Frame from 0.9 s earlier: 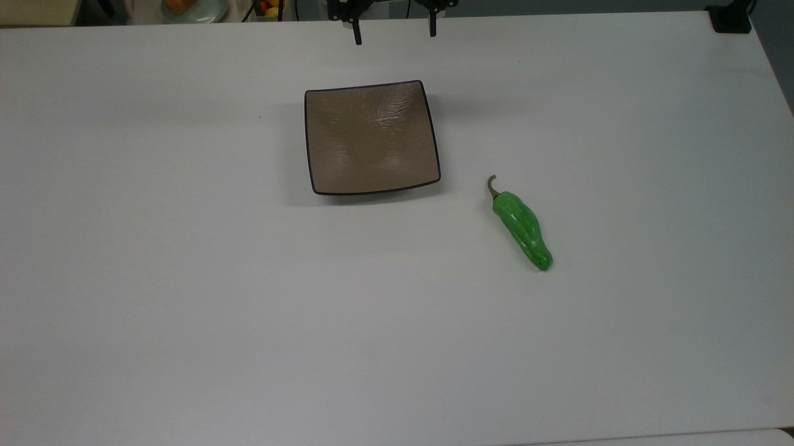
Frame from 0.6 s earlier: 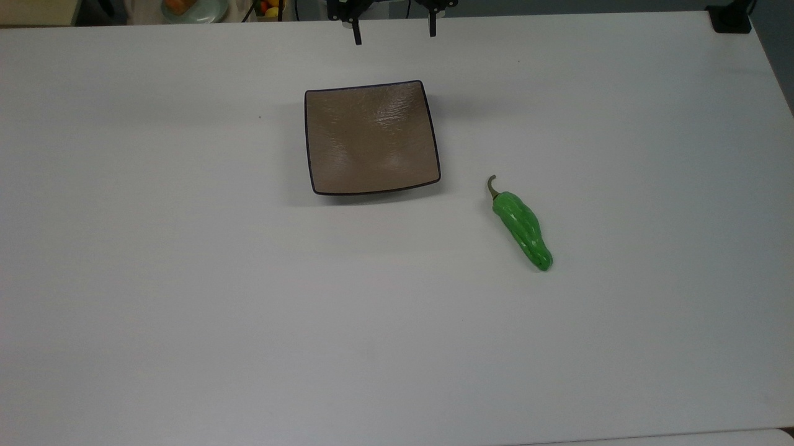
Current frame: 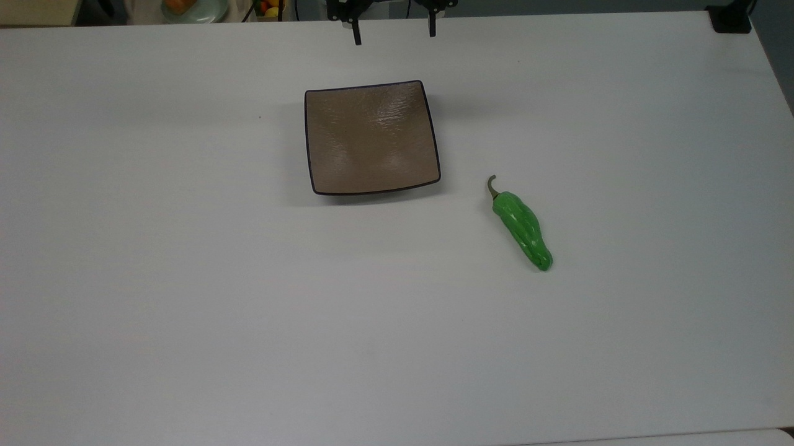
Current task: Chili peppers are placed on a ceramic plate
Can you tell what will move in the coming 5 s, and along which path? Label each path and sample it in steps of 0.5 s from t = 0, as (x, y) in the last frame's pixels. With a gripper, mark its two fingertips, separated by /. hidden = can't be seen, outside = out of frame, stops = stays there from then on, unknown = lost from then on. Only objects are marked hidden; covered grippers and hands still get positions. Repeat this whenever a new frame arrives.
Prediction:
green chili pepper: (521, 227) (521, 227) (521, 227) (521, 227) (521, 227) (521, 227) (521, 227) (522, 227) (524, 228) (522, 178) (496, 115)
gripper: (361, 40)/(428, 33) (362, 44)/(429, 37) (375, 84)/(441, 76) (418, 145)/(481, 135) (456, 176)/(514, 163) (494, 202)/(545, 185) (493, 225)/(543, 209) (502, 230)/(541, 217) (511, 230)/(533, 222) (516, 208)/(539, 200) (482, 106)/(509, 99)

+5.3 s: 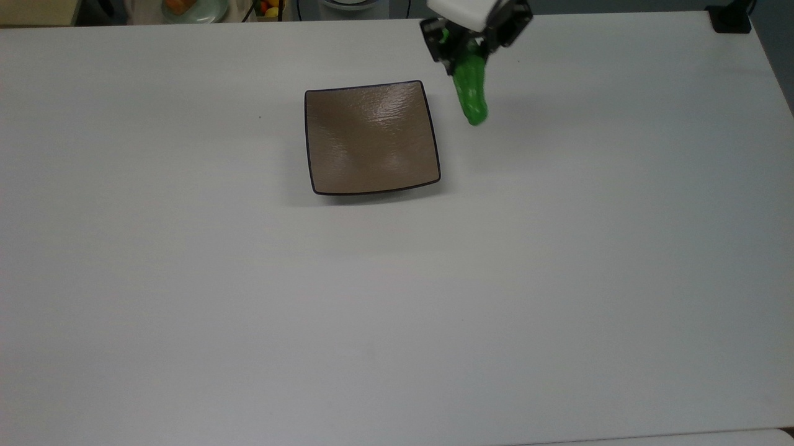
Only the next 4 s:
green chili pepper: (468, 78) (411, 86) (376, 114) (365, 139) (365, 145) stops
gripper: (450, 70)/(477, 65) (383, 57)/(410, 53) (361, 108)/(386, 104) (352, 135)/(377, 132) (339, 135)/(388, 129) (335, 112)/(394, 106) (337, 43)/(404, 41) (344, 23)/(412, 17) (346, 42)/(415, 36)

